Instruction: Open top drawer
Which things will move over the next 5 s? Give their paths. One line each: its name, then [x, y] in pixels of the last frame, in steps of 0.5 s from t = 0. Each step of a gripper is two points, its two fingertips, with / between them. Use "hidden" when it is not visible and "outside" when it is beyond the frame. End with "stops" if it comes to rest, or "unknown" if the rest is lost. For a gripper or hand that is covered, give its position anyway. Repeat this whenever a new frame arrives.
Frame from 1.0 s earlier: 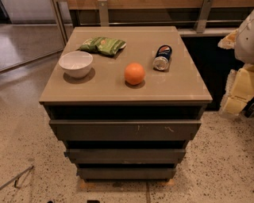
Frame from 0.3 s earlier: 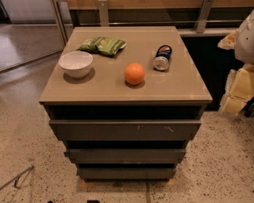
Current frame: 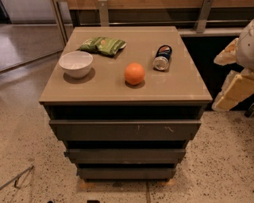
robot gripper with yellow fingers: [214, 61]/[215, 109] [198, 95]/[198, 110] [192, 108]/[192, 111] [190, 113]/[190, 116] [182, 125]/[182, 128] [174, 132]/[174, 135] [170, 131]/[170, 144] [168, 126]/[168, 154] [170, 113]/[170, 169] [168, 113]/[167, 169] [163, 113]/[163, 168]

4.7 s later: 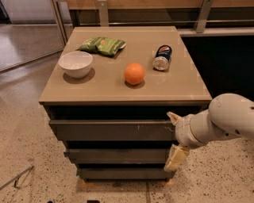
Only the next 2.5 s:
robot gripper with yellow fingers: [167, 113]/[166, 170] [161, 113]/[162, 167] [156, 113]/[157, 164] [152, 114]/[155, 163] [152, 115]/[155, 164] [151, 116]/[156, 166]

